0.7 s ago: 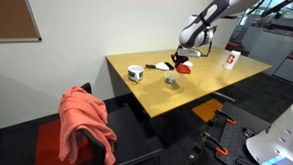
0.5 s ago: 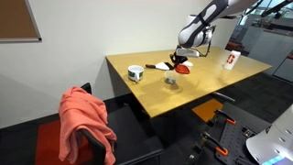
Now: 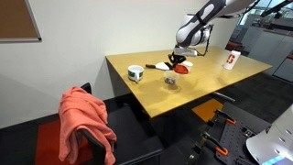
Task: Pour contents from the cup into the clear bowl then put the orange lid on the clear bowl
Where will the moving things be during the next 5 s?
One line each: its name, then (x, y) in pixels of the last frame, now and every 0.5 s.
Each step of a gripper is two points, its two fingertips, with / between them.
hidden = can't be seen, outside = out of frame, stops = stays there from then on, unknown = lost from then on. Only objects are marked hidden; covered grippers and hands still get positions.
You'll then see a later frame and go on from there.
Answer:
orange lid: (181, 69) (179, 69) (177, 69) (174, 70) (172, 71) (172, 72) stops
gripper: (174, 67)/(173, 67) (174, 66)/(173, 66) (171, 66)/(170, 66) (168, 68)/(168, 68) (167, 69)/(166, 69) (166, 70)/(165, 69) (167, 70)/(166, 70) (167, 71)/(167, 71) (167, 71)/(166, 71) stops

